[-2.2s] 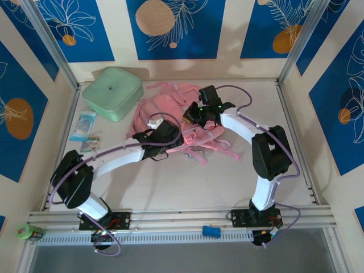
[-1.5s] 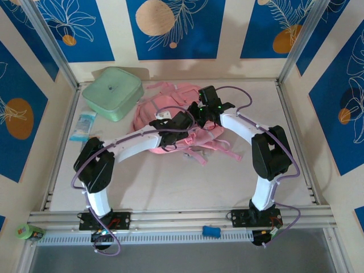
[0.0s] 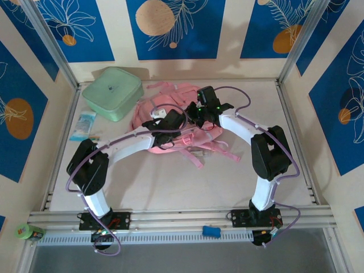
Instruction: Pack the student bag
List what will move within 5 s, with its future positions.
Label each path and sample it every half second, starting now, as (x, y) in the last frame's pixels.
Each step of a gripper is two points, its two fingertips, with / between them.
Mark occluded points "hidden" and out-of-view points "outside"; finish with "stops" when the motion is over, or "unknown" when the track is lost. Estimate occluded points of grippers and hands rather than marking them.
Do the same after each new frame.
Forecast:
pink backpack: (175, 118) (176, 117) (177, 116) (180, 114) (180, 114) (180, 114) (180, 114) (183, 117) (185, 113) (187, 109) (188, 110)
robot's left gripper: (164, 132)/(173, 128) (170, 130)/(172, 129) (171, 128)/(171, 128) (161, 125)/(161, 125) (168, 129)/(169, 129) (169, 129)/(170, 129) (171, 131)/(171, 131) (169, 135)/(169, 135) (162, 135)/(163, 135) (179, 121)/(187, 125) (177, 115)/(188, 120)
robot's right gripper: (183, 117)/(183, 117) (184, 116)/(184, 116) (187, 115)/(187, 115) (191, 109)/(191, 109) (196, 108)/(200, 115) (176, 122)/(180, 129) (178, 122)/(180, 124) (196, 118)/(196, 119) (202, 107)/(203, 108) stops

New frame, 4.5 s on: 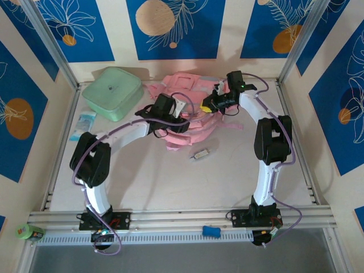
pink backpack: (187, 109) (188, 110) (187, 110) (187, 110) (187, 112) (183, 115) (175, 120) (174, 118) (171, 118) stops
robot's left gripper: (179, 121)/(187, 125) (177, 115)/(188, 120) (185, 116)/(194, 120) (189, 115)/(192, 117) (181, 118)/(181, 118) (164, 126)/(164, 126) (158, 137)/(158, 137) (149, 133)/(149, 133) (139, 129)/(145, 130) (162, 145)/(171, 145) (184, 161)/(193, 161)
robot's right gripper: (201, 108)/(201, 108) (201, 108)/(201, 108) (200, 106)/(200, 107) (199, 107)/(199, 108) (202, 109)/(202, 109) (195, 107)/(196, 108) (198, 103)/(198, 103) (195, 105)/(195, 105) (193, 112)/(198, 115) (211, 139)/(219, 143) (204, 138)/(211, 142)

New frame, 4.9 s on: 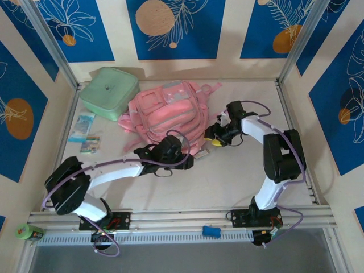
small clear glue bottle: (200, 155) (201, 156) (200, 164) (200, 171) (201, 171) (201, 171) hidden (218, 150) (218, 148) (217, 146) (215, 144)
robot's left gripper: (182, 160)/(191, 161) (179, 160)/(189, 160) (175, 160)/(185, 160) (162, 159)/(174, 158) (154, 157)/(167, 156) (152, 157)/(165, 156) (147, 155)/(162, 154) (154, 129)/(168, 135) (167, 124)/(176, 132) (165, 122)/(170, 127) (168, 119)/(168, 119)
robot's right gripper: (205, 139)/(212, 143) (204, 141)/(212, 145) (201, 159)/(209, 162) (199, 168)/(211, 167) (195, 174)/(208, 170) (197, 175)/(207, 171) (202, 174)/(210, 171) (215, 167)/(224, 167) (216, 159)/(224, 159) stops

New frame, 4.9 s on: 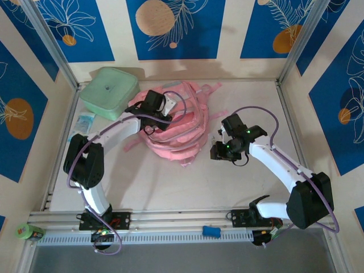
pink backpack: (171, 118) (178, 123) (186, 128) (189, 129) (189, 129) (189, 129) (189, 129) (189, 129) (189, 129) (188, 128) (190, 125)
small clear glue bottle: (216, 145) (212, 139) (207, 132) (203, 131) hidden hidden hidden hidden hidden hidden hidden
robot's left gripper: (166, 119)/(168, 120) (179, 121)/(180, 121) (197, 124)/(197, 124) (196, 122)/(197, 122) (197, 123)/(197, 123) (197, 124)/(201, 123) (176, 130)/(182, 127) (166, 138)/(171, 135) (162, 144)/(167, 141) (158, 143)/(163, 139) (156, 127)/(161, 124)
robot's right gripper: (214, 157)/(222, 158) (207, 144)/(215, 145) (209, 134)/(216, 136) (203, 127)/(211, 132) (201, 130)/(202, 131) (203, 130)/(205, 131) (205, 148)/(214, 149) (184, 152)/(194, 153) (182, 150)/(189, 151) (193, 151)/(194, 151) (197, 146)/(197, 146)

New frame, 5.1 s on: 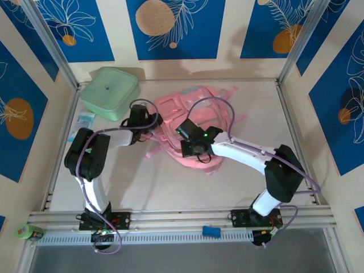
pink backpack: (191, 125) (190, 129) (190, 132) (190, 132) (187, 132) (184, 130) stops
robot's left gripper: (155, 122)/(160, 118) (156, 133)/(162, 129) (165, 144)/(169, 138) (169, 139)/(169, 139) (161, 137)/(161, 137) (153, 131)/(154, 131) (155, 129)/(155, 129) (145, 127)/(154, 126) (99, 139)/(119, 136) (111, 134)/(129, 135) (110, 130)/(129, 131)
robot's right gripper: (190, 148)/(190, 148) (179, 152)/(180, 152) (179, 153)/(179, 153) (180, 152)/(180, 152) (197, 150)/(197, 150) (203, 145)/(203, 145) (207, 136)/(208, 136) (223, 130)/(236, 131) (246, 139)/(265, 145) (228, 130)/(246, 130) (229, 129)/(247, 128)

